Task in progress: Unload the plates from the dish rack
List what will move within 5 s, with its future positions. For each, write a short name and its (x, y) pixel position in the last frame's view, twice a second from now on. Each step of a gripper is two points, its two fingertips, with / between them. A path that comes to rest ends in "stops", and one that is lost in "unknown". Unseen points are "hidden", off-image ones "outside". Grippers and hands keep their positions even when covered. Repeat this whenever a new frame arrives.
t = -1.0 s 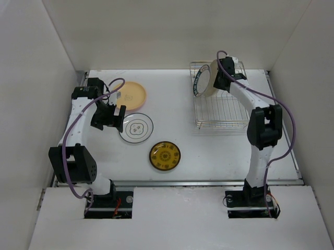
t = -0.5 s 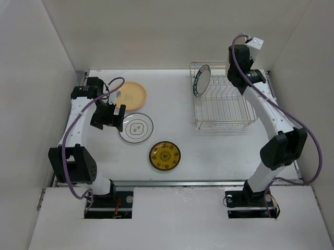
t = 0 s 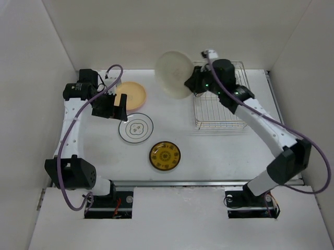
cream plate: (175, 74) (141, 118) (139, 112) (136, 99) (126, 88) (128, 96) stops
white plate with green lettered rim: (202, 80) (202, 80) (202, 80) (202, 80) (202, 80) hidden hidden (202, 80) (207, 77) (209, 73) (178, 86)
robot's left gripper: (109, 117)/(127, 119) (115, 116)/(126, 117) (122, 119)/(123, 119) (121, 107)/(122, 106) (114, 99)/(115, 98) (108, 109)/(116, 104) (107, 109)/(117, 105) (97, 95)/(113, 91) (98, 111)/(115, 110) (102, 102)/(119, 103) (126, 102)/(139, 107)
robot's right gripper: (185, 83)/(187, 83) (152, 121)/(153, 120) (150, 122)/(151, 121) (155, 105)/(162, 104) (167, 87)/(174, 87) (168, 93)/(176, 93) (182, 82)/(195, 84) (208, 66)/(222, 72) (211, 81)/(211, 81) (227, 67)/(228, 67) (195, 80)/(195, 80)

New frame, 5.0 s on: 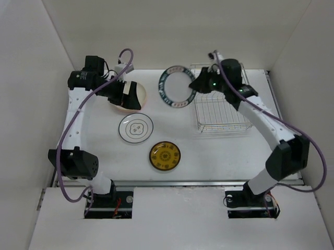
white plate with green lettered rim: (177, 86) (154, 118) (143, 125) (137, 128) (139, 130) (135, 129) (132, 131) (125, 130) stops
white plate with thin dark rim: (136, 128) (136, 128) (136, 128) (135, 127) (131, 127) (127, 132) (127, 131) (128, 130) hidden hidden hidden
robot's left gripper: (127, 102)/(141, 108) (134, 115)/(140, 117) (131, 123)/(132, 123) (126, 128)/(127, 128) (128, 127)/(129, 127) (123, 128)/(124, 128) (120, 130)/(121, 130) (108, 131)/(117, 127) (105, 131)/(116, 128) (63, 118)/(86, 113) (42, 130)/(65, 119)
robot's right gripper: (189, 86)/(189, 86) (159, 117)/(160, 117) (153, 115)/(157, 114) (154, 108)/(162, 106) (157, 109)/(165, 107) (158, 109)/(167, 106) (159, 109)/(168, 106) (160, 109)/(168, 106) (163, 108)/(172, 104) (207, 97)/(226, 98) (222, 108)/(242, 111)

